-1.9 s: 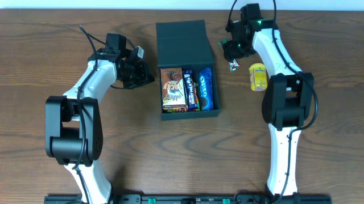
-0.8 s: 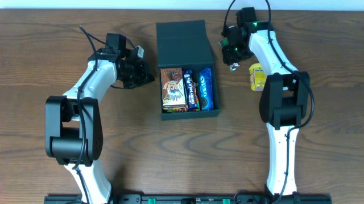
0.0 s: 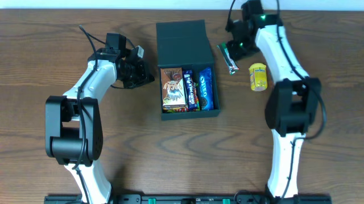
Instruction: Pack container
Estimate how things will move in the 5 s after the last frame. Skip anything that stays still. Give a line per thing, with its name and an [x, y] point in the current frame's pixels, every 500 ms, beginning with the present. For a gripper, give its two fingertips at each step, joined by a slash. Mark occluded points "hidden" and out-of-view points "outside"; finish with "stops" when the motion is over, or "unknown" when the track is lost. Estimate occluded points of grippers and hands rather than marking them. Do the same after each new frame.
green wrapped candy bar: [228, 58] [228, 58] [228, 58] [228, 58] [228, 60] [221, 58] [213, 58] [205, 72] [197, 87] stops
right gripper: [229, 55]/[234, 60] [234, 45]/[239, 50] [227, 61]/[234, 64] [226, 66]/[234, 67] [228, 67]/[233, 67] [221, 66]/[227, 66] [212, 68]/[219, 68] [202, 79]/[211, 79] [192, 90]/[202, 91] [214, 69]/[219, 76] [235, 48]/[235, 62]

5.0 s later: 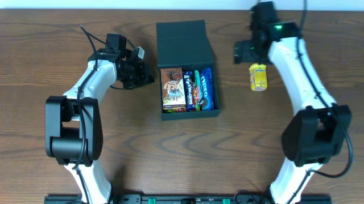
yellow candy bottle: [258, 77] [258, 77] [258, 76] [251, 74] [226, 81] [208, 89] [206, 90] [206, 90] [204, 90] [201, 91] [201, 91]
left gripper: [154, 79]/[152, 82] [154, 79]/[152, 82] [154, 79]/[152, 81] [154, 79]/[152, 81] [154, 79]/[152, 81] [154, 79]/[152, 81] [156, 75]/[155, 77] [158, 70]/[157, 73] [158, 70]/[157, 73] [158, 70]/[157, 73] [154, 65]/[152, 67]
right gripper: [235, 48]/[235, 62] [245, 73]/[267, 72] [249, 76]/[267, 74] [243, 70]/[261, 69] [216, 73]/[236, 74] [198, 76]/[224, 77] [217, 62]/[230, 64] [212, 76]/[217, 76] [211, 78]/[215, 78] [213, 74]/[217, 74] [221, 55]/[224, 57]

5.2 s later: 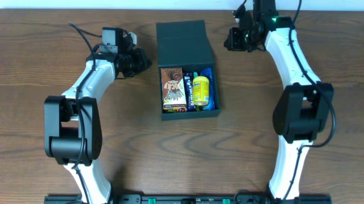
dark green box with hinged lid: [188, 70] [188, 70] [187, 70] [187, 69] [187, 67] [189, 64] [190, 61] [190, 75] [191, 93] stops
left gripper: [151, 62]/[150, 65] [152, 55]/[151, 58] [153, 53]/[152, 55] [155, 52]/[154, 55] [157, 49]/[156, 51] [158, 44]/[157, 47] [158, 39]/[158, 42] [161, 45]/[161, 47] [165, 53]/[164, 55] [198, 84]/[195, 86] [192, 97]/[189, 97]
right gripper: [225, 45]/[227, 49] [220, 51]/[223, 54] [217, 53]/[219, 55] [213, 53]/[215, 56] [215, 49]/[217, 54] [219, 43]/[219, 51] [222, 38]/[222, 47] [223, 44]/[224, 50] [224, 53]/[225, 55] [261, 37]/[263, 39] [276, 56]/[278, 58]

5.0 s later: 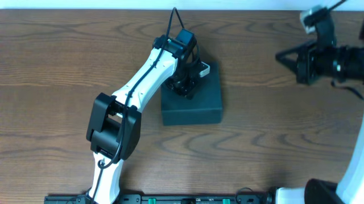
left gripper: [192, 97]/[189, 97] [191, 99]/[188, 99] [191, 99]/[188, 99] [191, 99]/[188, 99] [190, 99]/[187, 99] [185, 105]/[181, 107] [179, 120]/[174, 128] [173, 135]/[167, 149] [161, 137]/[154, 158] [139, 121]/[134, 149] [128, 124]/[127, 153]
right gripper: [276, 56]/[278, 58] [249, 104]/[250, 107] [229, 117]/[233, 129] [216, 121]/[220, 138] [210, 119]/[216, 136] [209, 129]/[220, 147] [216, 141]/[228, 162] [222, 154]/[237, 177] [225, 162]/[242, 186] stops

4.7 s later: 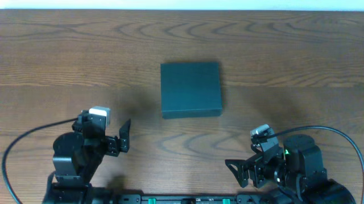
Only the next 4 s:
left gripper: [130, 119]/[127, 149] [127, 128]/[126, 156] stops
right gripper: [225, 162]/[242, 186] [225, 162]/[242, 186] [225, 162]/[242, 186] [225, 162]/[242, 186] [225, 162]/[242, 186] [225, 156]/[240, 181] [226, 144]/[235, 169] [227, 142]/[235, 168] [228, 141]/[235, 167]

